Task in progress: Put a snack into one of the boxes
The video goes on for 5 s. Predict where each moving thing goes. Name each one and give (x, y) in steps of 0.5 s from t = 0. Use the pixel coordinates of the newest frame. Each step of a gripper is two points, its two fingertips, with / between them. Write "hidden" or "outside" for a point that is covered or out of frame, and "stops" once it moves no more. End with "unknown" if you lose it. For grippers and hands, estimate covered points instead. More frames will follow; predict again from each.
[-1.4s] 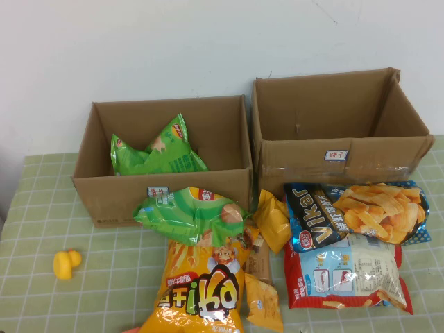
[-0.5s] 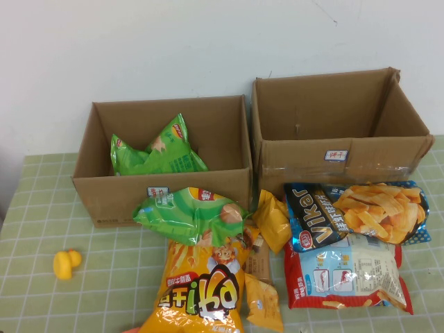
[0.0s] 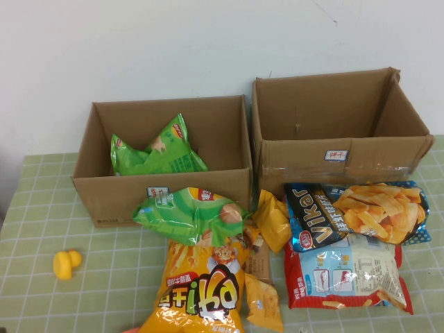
green chip bag: (192, 216) (192, 216) (192, 216) (192, 216) (192, 216) (193, 217) (196, 217) (201, 207) (198, 178) (208, 67) (191, 106)
robot's left gripper: outside (11, 314)/(11, 314) (17, 290)/(18, 290) (62, 255)/(62, 255) (110, 233)/(131, 251) (125, 206)/(164, 223) (140, 226)/(177, 237) (163, 223)/(183, 228) (163, 192)/(164, 192) (185, 84)/(186, 84) (168, 135)/(172, 136)

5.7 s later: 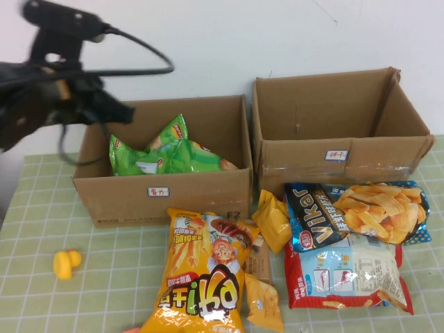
small yellow snack packet: (263, 302) (263, 302) (263, 302) (263, 302) (263, 302) (263, 302) (263, 302) (265, 291) (268, 279) (281, 180) (365, 80)
robot's left gripper: (103, 97)/(110, 99) (37, 187)/(38, 187) (24, 266)/(25, 267) (24, 301)/(24, 301) (26, 301)/(26, 301) (36, 304)/(36, 304) (36, 304)/(36, 304) (36, 304)/(36, 304) (33, 304)/(33, 304) (31, 305)/(31, 305) (29, 305)/(30, 305)
robot's right gripper: outside outside outside (439, 281)/(439, 281) (337, 315)/(337, 315) (253, 318)/(268, 290) (247, 319)/(275, 292) (245, 320)/(273, 298) (265, 318)/(273, 313) (291, 194)/(298, 186) (374, 92)/(384, 89)

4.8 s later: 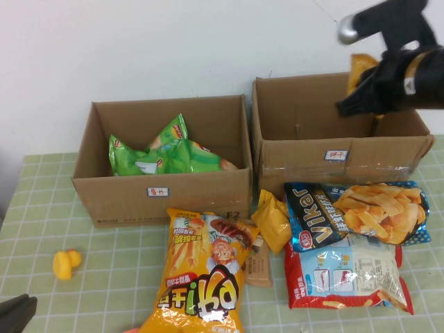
robot's left gripper: (29, 305)/(30, 305) (29, 305)/(29, 305) (29, 305)/(29, 305) (29, 305)/(29, 305) (29, 305)/(29, 305) (28, 305)/(28, 305) (28, 305)/(28, 305) (28, 305)/(28, 305) (28, 305)/(28, 305) (28, 305)/(28, 305) (2, 306)/(2, 306)
robot's right gripper: (364, 96)/(375, 92) (372, 103)/(394, 98) (427, 82)/(430, 81) outside outside outside outside outside outside stops

